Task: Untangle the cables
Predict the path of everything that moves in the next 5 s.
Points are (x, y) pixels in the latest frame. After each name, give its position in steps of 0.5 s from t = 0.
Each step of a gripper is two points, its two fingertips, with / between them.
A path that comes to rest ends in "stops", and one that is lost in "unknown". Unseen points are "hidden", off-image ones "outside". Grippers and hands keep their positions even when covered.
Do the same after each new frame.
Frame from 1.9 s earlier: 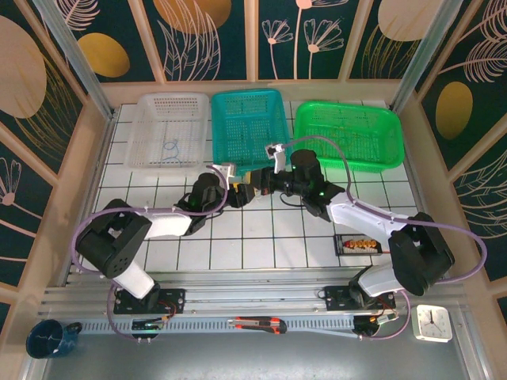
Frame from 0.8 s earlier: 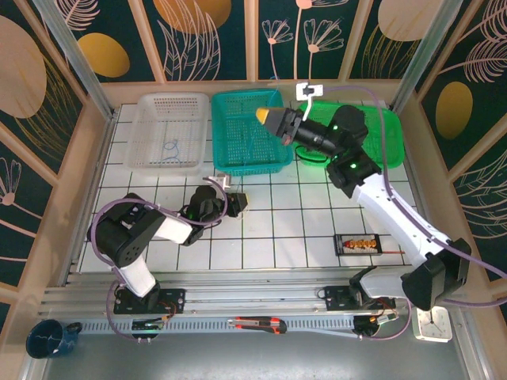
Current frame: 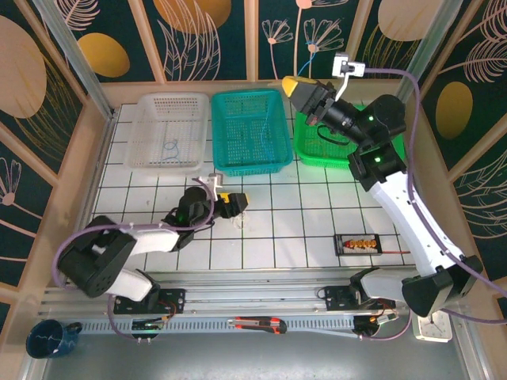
blue cable: (278, 105) (276, 141) (265, 145) (238, 134) (207, 119) (176, 104) (169, 140) (193, 139) stops
white cable: (238, 218) (231, 222) (231, 222) (231, 222) (231, 222) (231, 222) (231, 222) (231, 222) (231, 221) (241, 216) (250, 214)
thin white cable tangle: (238, 219) (231, 222) (231, 222) (231, 222) (231, 222) (231, 222) (231, 222) (231, 222) (232, 222) (241, 215) (251, 213)
robot's left gripper: (233, 195)/(247, 196) (222, 177)/(241, 181) (239, 149)/(257, 159) (252, 152)/(252, 152) (196, 82)/(197, 82) (165, 85)/(165, 85) (155, 112)/(168, 111) (156, 115)/(181, 110) (192, 171)/(211, 165) (202, 182)/(220, 177) (219, 195)/(232, 192)
robot's right gripper: (285, 81)/(285, 81) (281, 109)/(281, 109) (270, 128)/(270, 128) (251, 141)/(251, 141) (257, 147)/(264, 144) (265, 153)/(274, 151) (265, 168)/(275, 166) (242, 199)/(253, 196) (232, 217)/(241, 214) (243, 210)/(243, 210) (265, 201)/(265, 201)

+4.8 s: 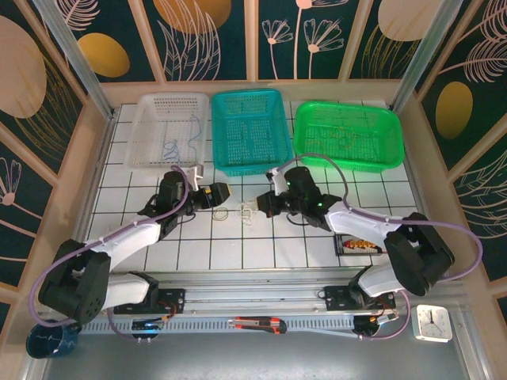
yellow cable: (220, 214) (220, 214) (220, 214) hidden hidden hidden (248, 187) (254, 182) (254, 180) (259, 175) (272, 162)
white cable: (246, 212) (256, 216) (262, 219) stops
thin white cable tangle: (247, 211) (256, 214) (261, 216) stops
robot's left gripper: (213, 192)/(229, 189) (220, 195)/(232, 193) (224, 207)/(232, 208) (224, 210)/(231, 211) (224, 212)/(230, 214) (230, 207)/(230, 207) (248, 182)/(248, 182) (251, 177)/(251, 177) (251, 176)/(252, 176) stops
robot's right gripper: (256, 201)/(256, 201) (266, 203)/(271, 202) (267, 202)/(276, 199) (267, 201)/(277, 199) (267, 201)/(277, 199) (265, 200)/(274, 198) (257, 195)/(267, 194) (259, 186)/(267, 187) (258, 179)/(264, 182) (257, 182)/(257, 182) (294, 156)/(294, 156)

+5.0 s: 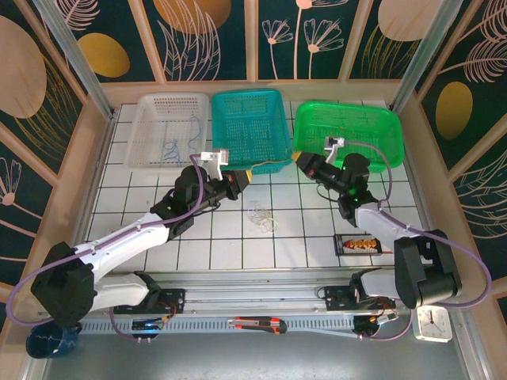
yellow cable: (272, 162) (314, 145) (340, 136) (341, 139) stops
robot's left gripper: (250, 172)/(250, 172) (248, 172)/(259, 173) (241, 172)/(261, 175) (239, 173)/(260, 175) (232, 186)/(255, 186) (233, 201)/(247, 201) (233, 210)/(247, 212) (237, 207)/(252, 209) (238, 204)/(253, 206) (242, 206)/(254, 207) (251, 206)/(254, 206)
robot's right gripper: (294, 155)/(294, 155) (324, 117)/(324, 117) (347, 119)/(347, 119) (346, 115)/(352, 124) (291, 152)/(301, 155) (258, 213)/(270, 211) (261, 220)/(274, 218) stops

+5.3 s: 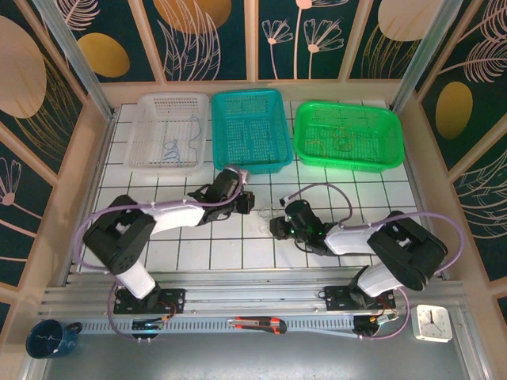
white cable: (265, 218) (262, 206) (260, 194) (257, 183) (256, 187) (257, 189) (259, 189) (258, 188) (256, 185) (253, 183) (253, 174)
thin white cable tangle: (266, 218) (263, 213) (259, 207) (256, 201) (256, 202) (258, 202) (260, 201) (259, 201) (256, 201) (254, 201) (254, 191)
robot's left gripper: (252, 200)/(252, 200) (250, 174)/(250, 174) (246, 138)/(246, 138) (248, 155)/(248, 155) (248, 161)/(248, 161) (250, 167)/(250, 167) (251, 169)/(251, 169) (251, 169)/(251, 169) (251, 168)/(251, 168) (243, 166)/(257, 170) (231, 180)/(250, 186)
robot's right gripper: (272, 223)/(276, 223) (268, 213)/(269, 213) (270, 217)/(282, 216) (273, 176)/(287, 175) (260, 167)/(270, 169) (254, 153)/(261, 158) (255, 146)/(255, 146) (255, 150)/(259, 153) (254, 164)/(257, 165) (258, 154)/(258, 154) (255, 149)/(255, 149)

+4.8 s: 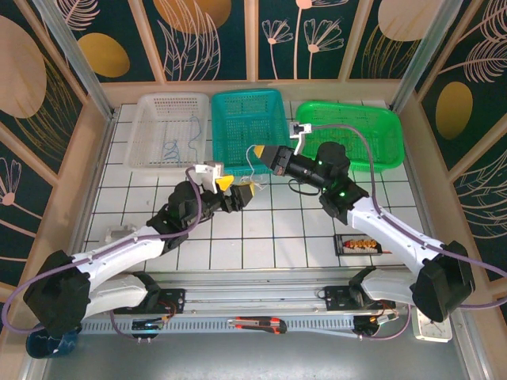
white cable: (253, 171) (251, 179) (250, 155) (257, 128) (341, 86) (319, 87) (285, 98) (273, 110) (264, 123) (258, 131) (258, 131)
thin white cable tangle: (255, 185) (253, 199) (247, 199) (243, 201) (240, 205) (239, 202) (238, 201) (238, 201) (238, 200) (239, 199) (237, 203)
robot's left gripper: (233, 177)/(252, 183) (238, 177)/(257, 184) (246, 196)/(250, 197) (243, 210)/(243, 210) (239, 213)/(240, 213) (239, 207)/(240, 207) (238, 201)/(238, 201) (237, 200)/(238, 200) (237, 200)/(238, 200) (242, 196)/(242, 196) (244, 193)/(245, 193)
robot's right gripper: (256, 149)/(256, 149) (251, 154)/(251, 154) (257, 113)/(257, 113) (282, 66)/(282, 65) outside (353, 9)/(353, 9) (284, 46)/(284, 46) (251, 79)/(258, 84) (258, 105)/(268, 109) (257, 168)/(264, 169) (250, 175)/(255, 175)

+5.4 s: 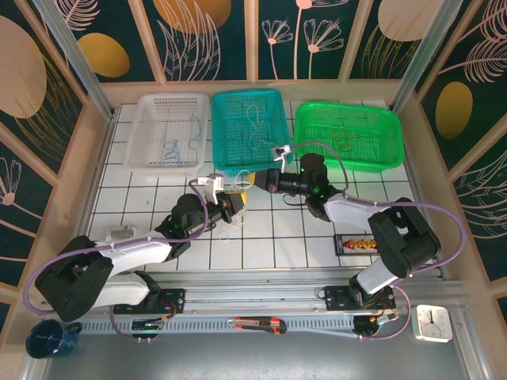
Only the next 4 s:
thin white cable tangle: (237, 203) (246, 188) (243, 219) (243, 221) (241, 224) (240, 225) (243, 220) (247, 213) (248, 211)
robot's left gripper: (245, 193)/(245, 193) (246, 198)/(246, 198) (245, 208)/(247, 208) (242, 203)/(249, 205) (246, 199)/(260, 206) (245, 207)/(260, 217) (254, 207)/(255, 207) (256, 189)/(256, 190) (257, 190)/(258, 190)
robot's right gripper: (249, 178)/(249, 178) (277, 122)/(277, 122) (297, 80)/(297, 80) (280, 147)/(284, 148) (282, 186)/(291, 189) (284, 185)/(294, 188) (283, 185)/(291, 188) (271, 185)/(279, 189) (256, 179)/(262, 184)

